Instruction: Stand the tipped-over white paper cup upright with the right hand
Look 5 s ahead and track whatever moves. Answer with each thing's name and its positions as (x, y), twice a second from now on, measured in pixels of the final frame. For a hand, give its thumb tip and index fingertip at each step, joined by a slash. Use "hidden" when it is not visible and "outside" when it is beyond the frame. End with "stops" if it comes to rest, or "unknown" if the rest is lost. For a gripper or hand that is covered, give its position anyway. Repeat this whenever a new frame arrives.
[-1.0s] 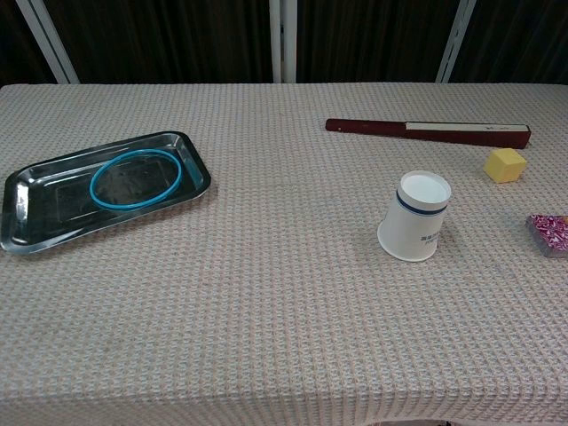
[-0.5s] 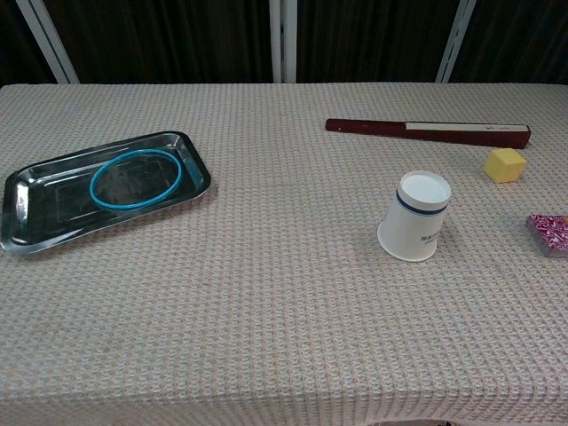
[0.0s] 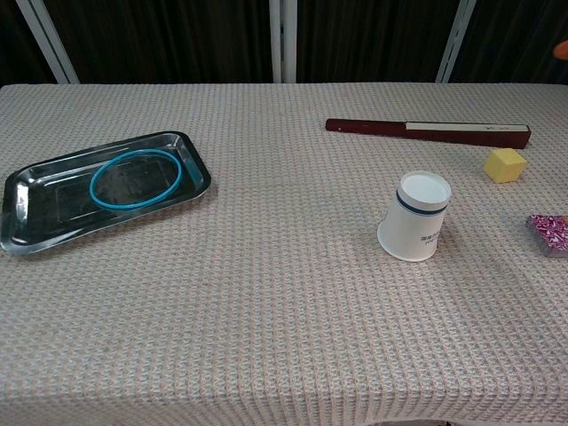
white paper cup: (414, 217) (414, 217) (414, 217) (420, 222) (399, 188) (374, 165) (365, 166) (351, 165) (351, 167) (351, 167) (348, 157)
right robot hand: (566, 151)/(556, 51) (495, 215)/(386, 130) (452, 235)/(351, 164) (445, 236)/(390, 197) (417, 207)/(384, 166) (382, 182)/(363, 137) (399, 190)/(361, 105) (406, 181)/(340, 94) (364, 186)/(304, 103) (354, 194)/(295, 114) (338, 182)/(287, 100)

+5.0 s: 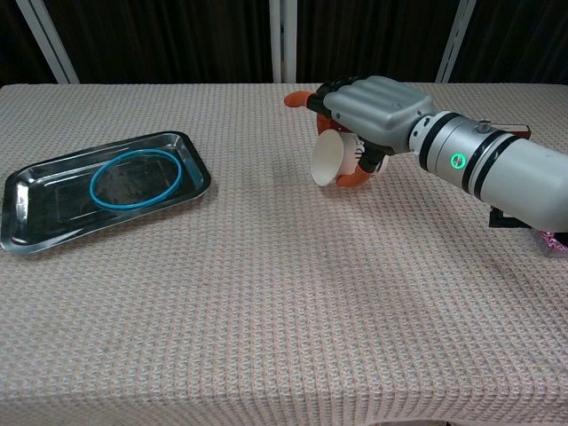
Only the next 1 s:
white paper cup: (348, 157) (332, 154) (357, 179)
right robot hand: (338, 182)/(287, 100) (324, 154)/(318, 74) (357, 182)/(346, 101)

